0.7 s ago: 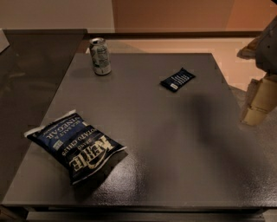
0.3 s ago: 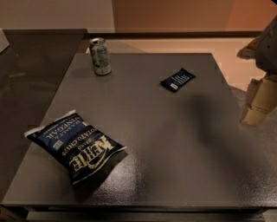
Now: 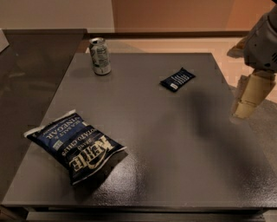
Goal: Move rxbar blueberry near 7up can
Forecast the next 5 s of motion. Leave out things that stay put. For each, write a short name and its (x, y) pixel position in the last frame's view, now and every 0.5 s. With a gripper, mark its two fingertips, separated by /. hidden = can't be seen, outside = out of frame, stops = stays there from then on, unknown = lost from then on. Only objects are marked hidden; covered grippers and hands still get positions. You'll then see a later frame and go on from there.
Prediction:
robot gripper: (227, 55)/(235, 122) (206, 53)/(220, 108) (188, 52)/(208, 100) (171, 52)/(198, 94) (162, 53)/(194, 91) (159, 57)/(196, 90) (161, 62)/(200, 90) (166, 67)/(200, 91) (173, 72)/(193, 87) (178, 74)/(189, 83) (173, 72)/(183, 81)

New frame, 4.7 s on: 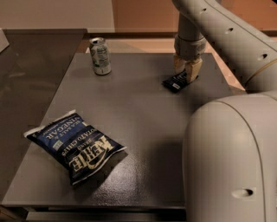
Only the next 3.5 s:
dark blue snack bar: (180, 81) (171, 77) (162, 74) (151, 73) (137, 75) (126, 76) (120, 73) (118, 71)
robot gripper: (178, 74)/(189, 83) (171, 71)/(180, 80) (163, 68)/(171, 78) (154, 67)/(160, 78) (142, 70)/(145, 82) (132, 71)/(134, 83) (126, 68)/(127, 79) (124, 66)/(125, 77)

